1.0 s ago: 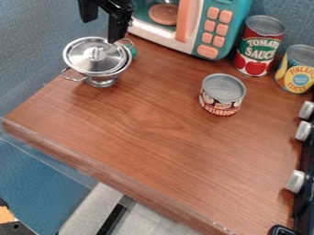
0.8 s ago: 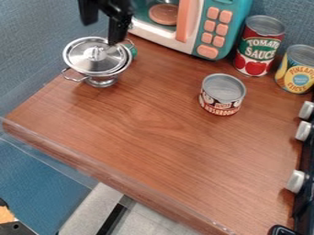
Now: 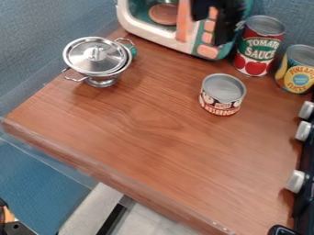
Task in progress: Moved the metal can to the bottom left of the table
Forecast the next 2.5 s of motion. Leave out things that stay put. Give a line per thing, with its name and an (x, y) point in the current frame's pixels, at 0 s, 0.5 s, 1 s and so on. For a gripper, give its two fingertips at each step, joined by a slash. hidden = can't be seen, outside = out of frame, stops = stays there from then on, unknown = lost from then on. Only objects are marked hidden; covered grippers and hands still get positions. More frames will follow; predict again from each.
short mushroom can: (222, 95) (222, 95) (222, 95) (199, 97) (176, 100) (139, 110)
black robot gripper: (198, 19)/(221, 43) (244, 53)/(259, 76) (252, 73)/(263, 97) (221, 81)/(232, 106) (191, 90)/(201, 116) (152, 97)/(167, 124)

